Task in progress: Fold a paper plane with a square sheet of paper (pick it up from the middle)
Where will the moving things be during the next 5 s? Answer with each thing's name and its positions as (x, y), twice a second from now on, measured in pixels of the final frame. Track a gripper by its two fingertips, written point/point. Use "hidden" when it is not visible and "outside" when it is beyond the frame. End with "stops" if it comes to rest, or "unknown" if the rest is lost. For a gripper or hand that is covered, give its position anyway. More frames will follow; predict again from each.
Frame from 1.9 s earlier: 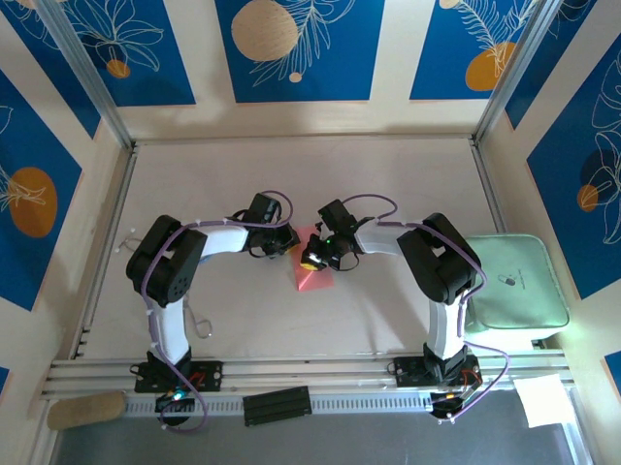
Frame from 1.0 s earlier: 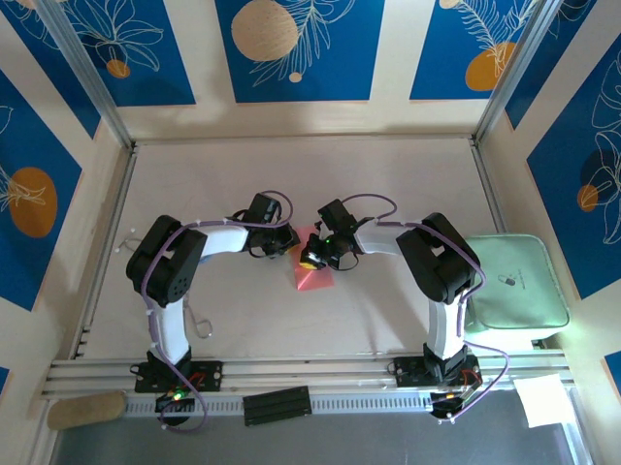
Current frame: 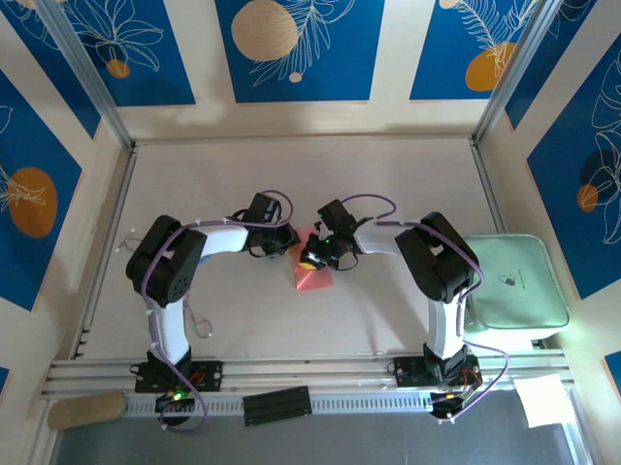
robot's left gripper: (297, 245)/(299, 244) (292, 234)/(296, 232) (292, 242)/(294, 241) (292, 242)/(294, 241) (292, 242)/(294, 241) (292, 242)/(294, 241) (292, 242)/(294, 241) (282, 229)/(286, 226) (274, 244)/(276, 243) (292, 263)/(292, 263) (293, 267)/(293, 267)

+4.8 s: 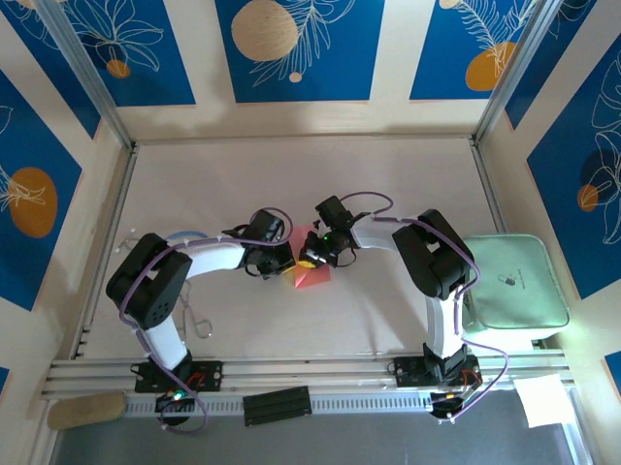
robot's left gripper: (293, 266)/(293, 266) (297, 275)/(297, 275) (304, 279)/(305, 279) (303, 282)/(303, 281) (301, 284)/(302, 283) (296, 291)/(296, 291) (302, 277)/(302, 277) stops

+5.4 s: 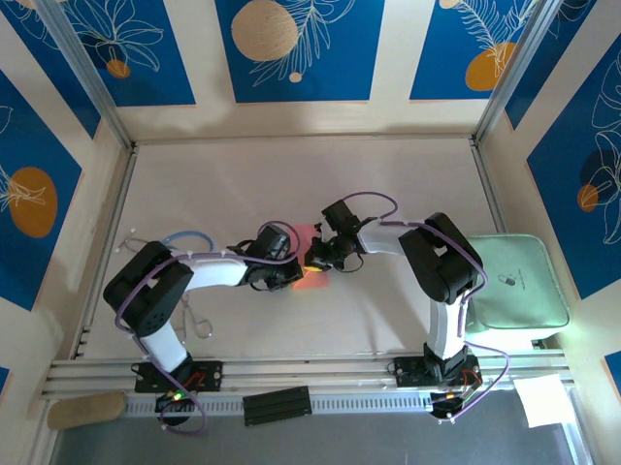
robot's left gripper: (300, 277)/(301, 277) (299, 277)/(300, 276) (299, 275)/(299, 275) (299, 276)/(300, 275) (300, 275)/(301, 275) (308, 267)/(309, 267) (307, 270)/(307, 270) (295, 285)/(295, 285) (291, 245)/(292, 245) (301, 250)/(301, 250) (296, 254)/(296, 254)
robot's right gripper: (307, 267)/(307, 267) (307, 264)/(307, 264) (321, 246)/(321, 246) (320, 240)/(320, 240) (311, 258)/(312, 258) (311, 257)/(311, 257) (311, 257)/(311, 257) (311, 257)/(311, 257) (312, 242)/(319, 245) (325, 245)/(333, 250) (322, 252)/(330, 258)

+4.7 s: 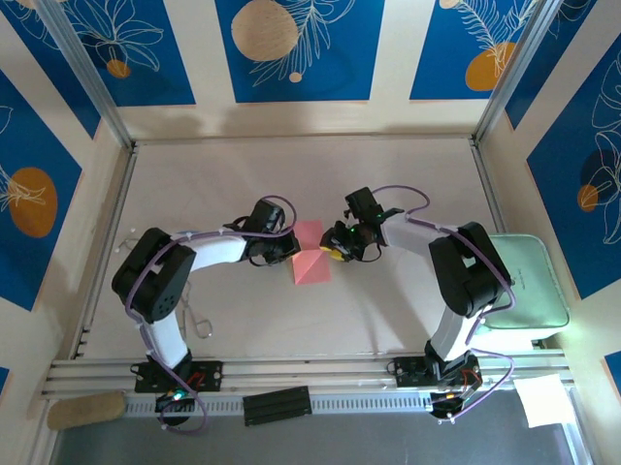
pink folded paper: (309, 252) (309, 252) (309, 252) (309, 252) (309, 252) (309, 252) (308, 247) (304, 225) (299, 217) (302, 215) (301, 221)
robot's left gripper: (299, 251)/(299, 251) (296, 254)/(296, 254) (296, 254)/(296, 254) (296, 255)/(296, 254) (296, 254)/(296, 254) (296, 254)/(296, 254) (281, 240)/(291, 232) (279, 248)/(293, 229) (295, 234)/(300, 223) (297, 231)/(299, 226) (293, 231)/(294, 230)
robot's right gripper: (324, 248)/(332, 254) (320, 255)/(329, 260) (317, 256)/(324, 260) (315, 257)/(320, 260) (312, 255)/(317, 258) (309, 256)/(313, 259) (310, 249)/(310, 249) (306, 223)/(307, 224) (303, 216)/(304, 217) (306, 216)/(306, 218) (326, 211)/(334, 222)

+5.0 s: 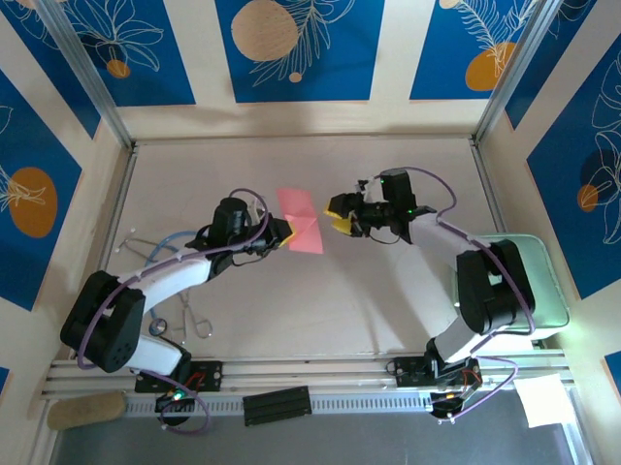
pink folded paper: (301, 221) hidden hidden (276, 238) (276, 238) (287, 239) (304, 242) (313, 244) (307, 249) (298, 257) (298, 257)
robot's left gripper: (293, 231)/(294, 230) (259, 228)/(260, 228) (274, 241)/(289, 244) (269, 243)/(292, 237) (215, 244)/(243, 227) (212, 247)/(240, 229) (224, 249)/(251, 232) (252, 254)/(275, 239) (267, 264)/(283, 254) (279, 263)/(287, 258) (278, 261)/(287, 255)
robot's right gripper: (325, 211)/(333, 222) (349, 210)/(365, 221) (367, 208)/(384, 222) (341, 222)/(357, 232) (272, 246)/(288, 250) (270, 254)/(285, 256) (312, 259)/(327, 258) (309, 238)/(323, 243) (301, 248)/(315, 250) (297, 255)/(309, 256) (298, 255)/(309, 256)

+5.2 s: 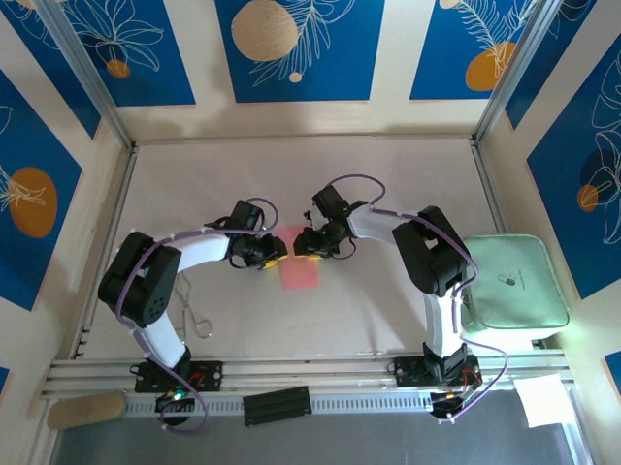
robot's left gripper: (277, 261)/(286, 256) (282, 264)/(289, 259) (284, 268)/(290, 264) (289, 263)/(291, 261) (290, 261)/(291, 261) (291, 258)/(291, 258) (291, 258)/(291, 258) (291, 258)/(291, 258) (290, 258)/(291, 258) (275, 247)/(283, 241) (285, 251)/(289, 249)
robot's right gripper: (298, 255)/(309, 256) (298, 255)/(309, 257) (299, 254)/(310, 256) (300, 252)/(312, 255) (312, 244)/(330, 244) (303, 264)/(325, 246) (293, 283)/(307, 260) (299, 274)/(306, 261) (299, 272)/(302, 268) (298, 282)/(299, 280) (297, 287)/(297, 287)

